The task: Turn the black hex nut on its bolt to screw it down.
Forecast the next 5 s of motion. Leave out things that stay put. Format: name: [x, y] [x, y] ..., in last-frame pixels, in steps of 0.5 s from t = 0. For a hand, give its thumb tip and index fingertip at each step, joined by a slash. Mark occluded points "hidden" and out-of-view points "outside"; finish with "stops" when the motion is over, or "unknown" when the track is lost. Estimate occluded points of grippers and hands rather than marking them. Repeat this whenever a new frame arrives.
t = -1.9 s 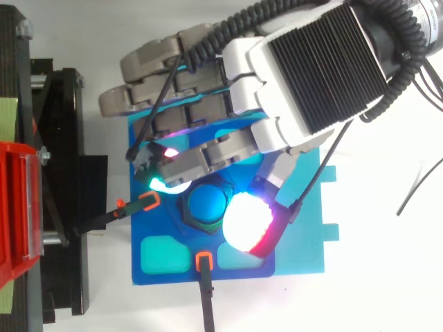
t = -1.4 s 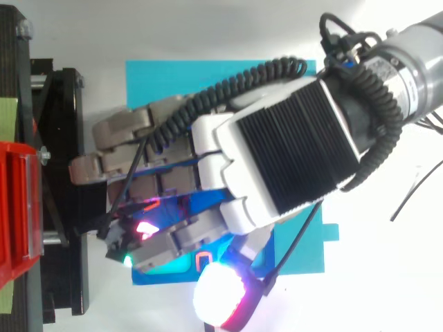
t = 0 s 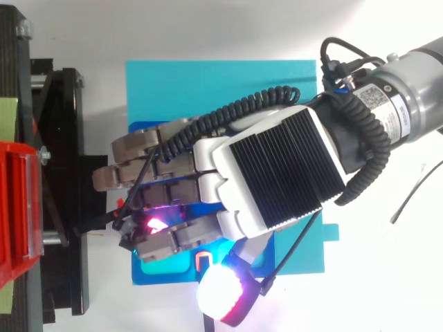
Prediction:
five-fingered robot hand: [216, 302]/[150, 246] [224, 276]/[157, 222] [231, 253]/[160, 200] [232, 248]/[163, 197] [226, 268]/[160, 221] [221, 285]/[157, 241] [218, 290]/[156, 243] [216, 295]/[154, 246] [217, 289]/[155, 239] [224, 267]/[158, 216] [231, 245]/[161, 193]

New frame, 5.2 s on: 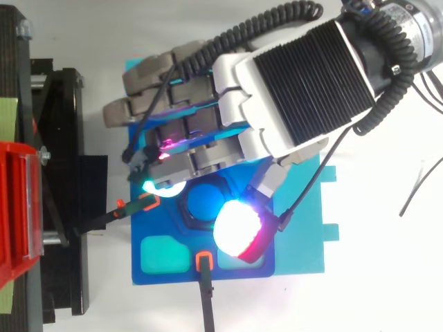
five-fingered robot hand: [233, 237]/[163, 184] [224, 262]/[150, 207] [215, 292]/[152, 245] [211, 297]/[155, 264] [214, 288]/[146, 253] [219, 286]/[141, 244] [226, 288]/[141, 243] [231, 285]/[141, 238] [230, 264]/[144, 225] [232, 250]/[152, 217] [235, 249]/[158, 221]

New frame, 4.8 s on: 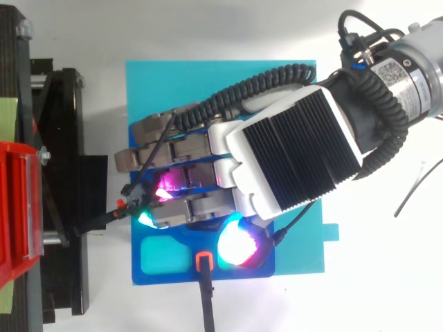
five-fingered robot hand: [234, 248]/[156, 216] [237, 250]/[161, 228] [235, 244]/[163, 228] [235, 244]/[163, 228] [235, 255]/[151, 219] [283, 228]/[192, 179] [321, 222]/[220, 168] [358, 222]/[245, 163] [394, 221]/[270, 159] [391, 216]/[275, 170] [393, 217]/[276, 176]

